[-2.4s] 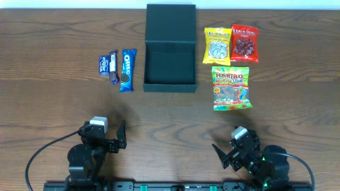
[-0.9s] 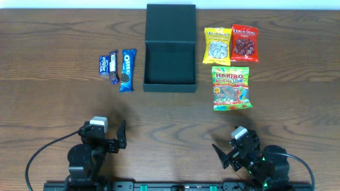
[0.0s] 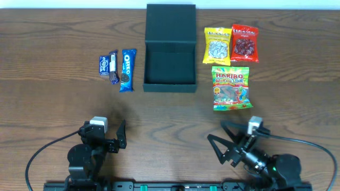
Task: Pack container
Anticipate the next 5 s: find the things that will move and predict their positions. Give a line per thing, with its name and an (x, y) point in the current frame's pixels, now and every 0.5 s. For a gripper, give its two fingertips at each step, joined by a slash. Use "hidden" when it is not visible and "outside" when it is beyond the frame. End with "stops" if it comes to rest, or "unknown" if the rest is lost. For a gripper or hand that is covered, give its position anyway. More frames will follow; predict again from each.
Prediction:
green Haribo candy bag: (232, 88) (232, 88) (232, 88) (231, 88) (230, 87) (228, 82) (211, 54) (181, 51) (172, 53) (168, 57) (168, 67)
right gripper: (208, 136)/(222, 121) (205, 114)/(220, 107) (206, 82)/(226, 74) (216, 81)/(238, 79) (222, 85)/(233, 84) (222, 83)/(230, 81) (209, 64)/(215, 59) (185, 61)/(189, 55) (176, 59)/(179, 54) (170, 60)/(172, 55) (171, 70)/(172, 59)

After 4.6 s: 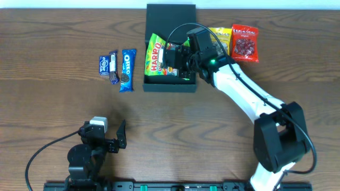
green Haribo candy bag: (168, 58) (168, 69) stops
left gripper: (124, 120)/(96, 119) (124, 120)/(96, 119) (124, 120)/(96, 119) (128, 120)/(101, 115) (134, 118)/(108, 110) (127, 91)/(98, 88) (128, 58)/(101, 57) (130, 57)/(105, 57) (133, 62)/(110, 62) (137, 66)/(116, 66) (135, 69)/(122, 69)
right gripper: (170, 62)/(171, 56) (171, 72)/(172, 59) (169, 67)/(177, 51) (176, 70)/(185, 50) (193, 63)/(207, 44) (209, 42)/(231, 33) (215, 30)/(239, 27) (215, 32)/(239, 28) (215, 34)/(239, 29) stops

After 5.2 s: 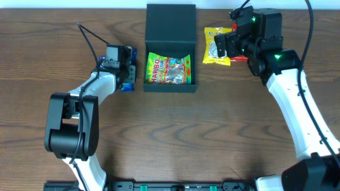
blue Oreo pack: (129, 71) (128, 66) (135, 39) (167, 44) (172, 50) (171, 52) stops
left gripper: (133, 69)/(124, 69) (132, 64)/(124, 64) (138, 42)/(130, 40) (164, 51)/(159, 43) (169, 55)/(167, 47) (169, 57)/(164, 47) (167, 56)/(158, 45) (156, 51)/(143, 40) (151, 52)/(135, 42) stops
right gripper: (216, 37)/(240, 31) (227, 32)/(252, 30) (232, 30)/(256, 30) (232, 30)/(257, 30) (232, 31)/(257, 30) (232, 32)/(257, 31) (230, 33)/(255, 32) (222, 33)/(246, 32) (219, 35)/(242, 34) (230, 39)/(251, 39) (239, 42)/(254, 43)

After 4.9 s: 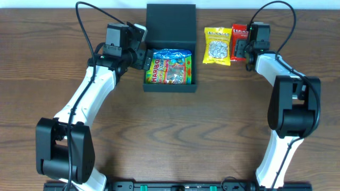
red Hacks candy bag: (245, 43) (247, 44) (246, 35) (212, 31) (175, 46) (162, 62) (160, 65) stops
left gripper: (151, 52)/(135, 42) (151, 51)/(134, 42) (142, 43)/(121, 37) (128, 35)/(102, 32) (122, 32)/(96, 32) stops
right gripper: (237, 43)/(256, 44) (242, 44)/(251, 45) (243, 36)/(251, 37) (211, 36)/(219, 35) (174, 50)/(182, 48) (158, 63)/(166, 60) (153, 66)/(164, 63) (154, 63)/(167, 60) (154, 66)/(166, 63) (154, 69)/(166, 65) (158, 67)/(168, 64)

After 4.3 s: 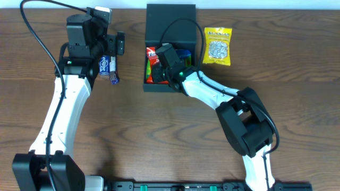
left gripper: (122, 33)/(96, 32) (122, 34)/(96, 33) (122, 34)/(96, 34) (122, 36)/(98, 35) (121, 40)/(103, 39) (125, 49)/(118, 48) (133, 61)/(130, 59) (140, 73)/(138, 71) (142, 81)/(140, 78) stops
right gripper: (153, 69)/(166, 66) (157, 68)/(168, 65) (161, 67)/(170, 64) (169, 61)/(177, 59) (184, 49)/(191, 48) (199, 49)/(202, 48) (196, 58)/(199, 56) (195, 64)/(197, 61) stops

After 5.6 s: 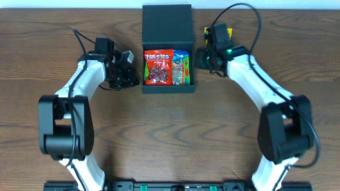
yellow Hacks candy bag: (217, 46) (217, 46) (217, 46) (217, 45) (215, 45) (215, 45) (215, 44) (217, 50) (210, 40) (181, 52) (180, 65)
left gripper: (139, 80)/(138, 77) (133, 68)/(133, 66) (132, 67)/(132, 65) (132, 67)/(132, 65) (132, 67)/(132, 65) (132, 66)/(132, 63) (132, 65)/(132, 63) (132, 64)/(132, 62) (131, 62)/(131, 60) (135, 59)/(134, 57) (135, 60)/(134, 57)
right gripper: (195, 59)/(197, 56) (214, 45)/(223, 45) (215, 40)/(229, 41) (210, 46)/(227, 47) (209, 48)/(225, 49) (209, 49)/(223, 49) (211, 48)/(220, 48) (214, 51)/(222, 51) (209, 43)/(217, 43) (179, 54)/(187, 53) (174, 65)/(183, 64)

